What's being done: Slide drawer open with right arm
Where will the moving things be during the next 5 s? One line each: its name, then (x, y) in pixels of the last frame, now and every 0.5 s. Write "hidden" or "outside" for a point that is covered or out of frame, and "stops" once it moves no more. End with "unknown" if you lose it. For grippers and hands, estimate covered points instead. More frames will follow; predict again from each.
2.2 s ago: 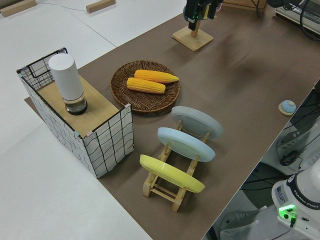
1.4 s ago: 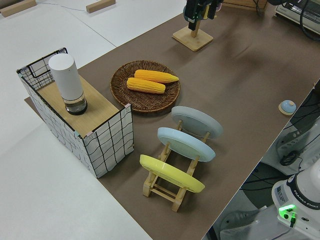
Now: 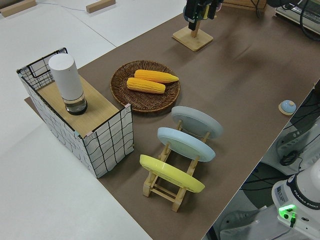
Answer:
wooden drawer: (245, 2) (245, 2) (245, 2) (245, 2) (245, 2) (245, 2) (246, 2) (247, 2) (249, 2) (251, 2) (255, 2)

